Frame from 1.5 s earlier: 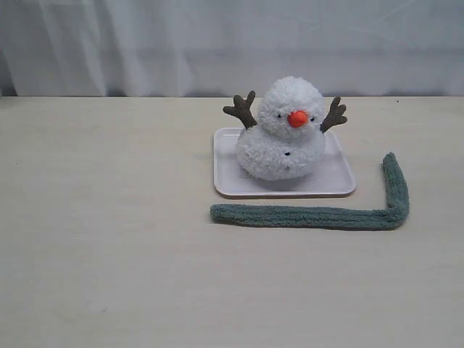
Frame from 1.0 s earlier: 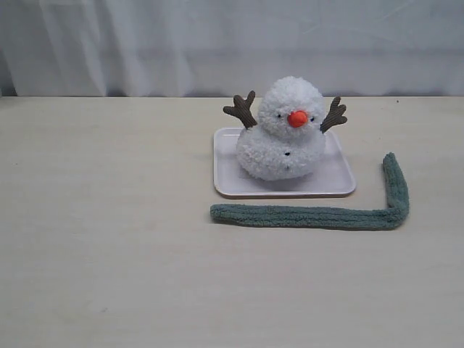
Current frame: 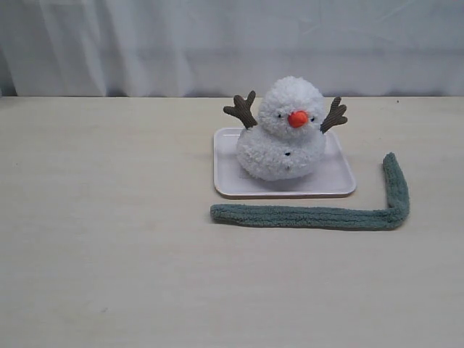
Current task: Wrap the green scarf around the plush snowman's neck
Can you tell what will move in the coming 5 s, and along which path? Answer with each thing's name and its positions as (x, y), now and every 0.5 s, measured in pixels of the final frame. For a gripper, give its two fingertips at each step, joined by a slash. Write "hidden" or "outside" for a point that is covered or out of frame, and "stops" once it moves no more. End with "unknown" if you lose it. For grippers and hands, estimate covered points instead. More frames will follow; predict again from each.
green scarf: (331, 210) (331, 210) (331, 210) (331, 210) (331, 210) (337, 186) (345, 156) (332, 136) (306, 125) (279, 113) (251, 110)
robot's right gripper: outside outside (460, 158)/outside (385, 165)/(423, 168) (387, 189)/(408, 191) (391, 167)/(394, 167) (384, 89)/(387, 88) outside outside outside outside

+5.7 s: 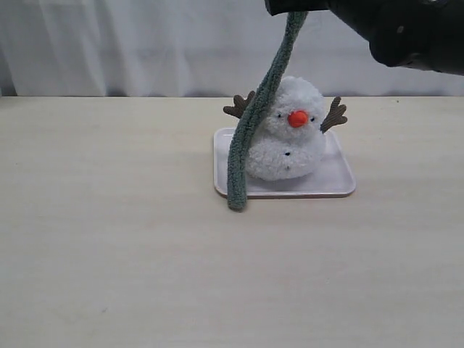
green scarf: (256, 112) (267, 93) (270, 100) (275, 104) (279, 108) (280, 113) (280, 120) (280, 121) (280, 121) (280, 118) (280, 106)
robot's right gripper: outside outside (308, 11)/(311, 10) (304, 71)/(308, 70) (320, 97)/(349, 87) (351, 118)/(379, 101) (359, 141)/(385, 122) (341, 119)/(369, 106) (324, 134)/(340, 121) (330, 121)/(331, 120) (334, 82)/(336, 81)

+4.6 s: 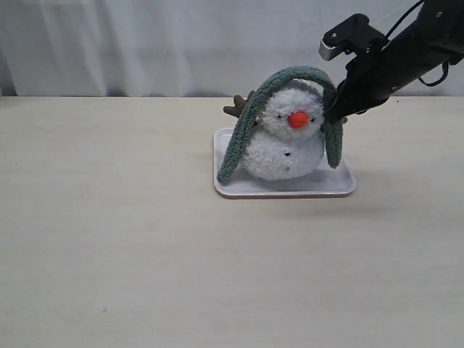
green scarf: (280, 117) (280, 103) (278, 111) (279, 125) (277, 122) stops
robot's right gripper: (331, 112)/(333, 110) (332, 76)/(334, 75) (324, 94)/(326, 93) (321, 129)/(323, 129) (322, 132)/(335, 129) (328, 120)/(349, 114) (311, 72)/(333, 66) (299, 40)/(316, 33) (283, 76)/(294, 61) (286, 90)/(294, 77) (287, 75)/(288, 73)

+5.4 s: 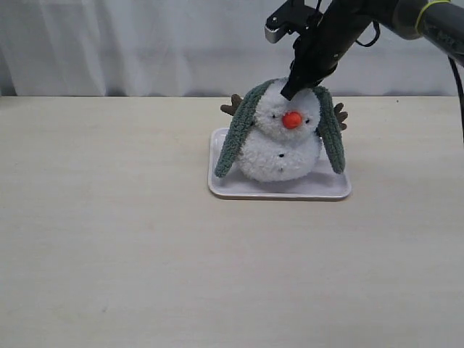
green scarf: (278, 124) (276, 128) (275, 130) (276, 129) (276, 129) (276, 129) (276, 129) (277, 126) (279, 126) (281, 131) (284, 140)
robot's right gripper: (292, 90)/(294, 89) (291, 101)/(292, 100) (292, 89)/(309, 76) (246, 78)/(266, 71) (212, 138)/(240, 130) (216, 146)/(245, 139) (222, 140)/(251, 135) (212, 144)/(240, 140) (230, 140)/(233, 140) (243, 130)/(245, 129) (263, 159)/(265, 157)

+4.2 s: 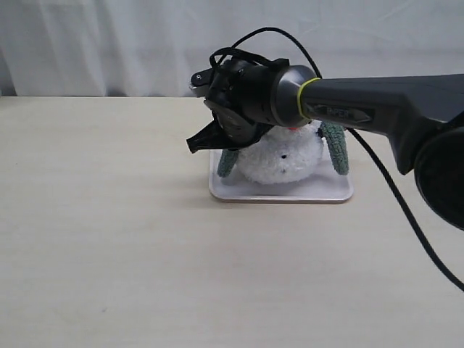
green scarf: (280, 126) (282, 135) (285, 144) stops
robot's right gripper: (238, 141)/(240, 140) (257, 142)/(259, 141) (266, 169)/(268, 167) (266, 165)/(271, 162) (281, 127)/(319, 108) (333, 154)/(366, 143) (331, 163)/(343, 156) (346, 159)/(354, 154) (323, 160)/(354, 146) (337, 156)/(344, 153) (357, 151)/(359, 150)

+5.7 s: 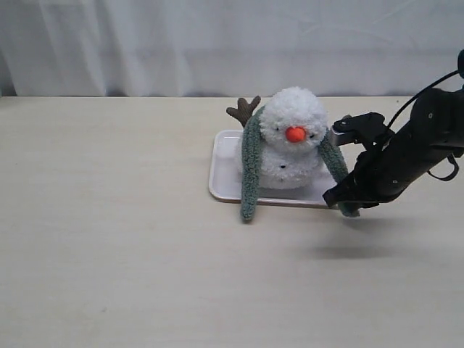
robot's right gripper: (347, 205)/(349, 204) (326, 196)/(329, 195) (312, 218)/(315, 218) (304, 188)/(331, 185) (323, 203)/(352, 198) (328, 184)/(358, 178) (311, 192)/(336, 183) (322, 186)/(325, 185) (318, 180)/(324, 179) (309, 193)/(340, 185) (317, 197)/(339, 191)

